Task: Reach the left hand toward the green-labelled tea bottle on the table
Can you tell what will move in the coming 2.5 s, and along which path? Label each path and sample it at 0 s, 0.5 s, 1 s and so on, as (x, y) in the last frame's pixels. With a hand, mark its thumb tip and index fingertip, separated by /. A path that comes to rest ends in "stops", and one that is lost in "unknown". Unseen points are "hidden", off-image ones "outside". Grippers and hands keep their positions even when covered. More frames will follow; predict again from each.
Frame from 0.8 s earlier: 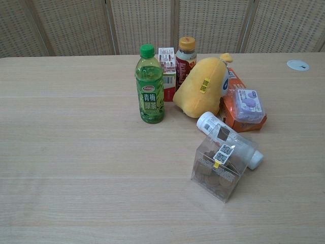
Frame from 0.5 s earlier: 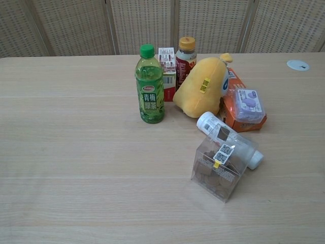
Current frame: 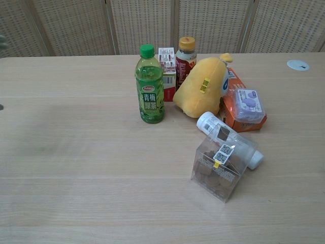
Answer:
green tea bottle: (150, 86) (150, 86) (150, 86) (150, 86) (151, 87) (144, 54)
left robot hand: (3, 107)/(5, 39) (79, 98)/(76, 36) (118, 99)/(113, 43) (152, 100)/(146, 50) (156, 98)/(150, 65) (151, 68)/(140, 34)

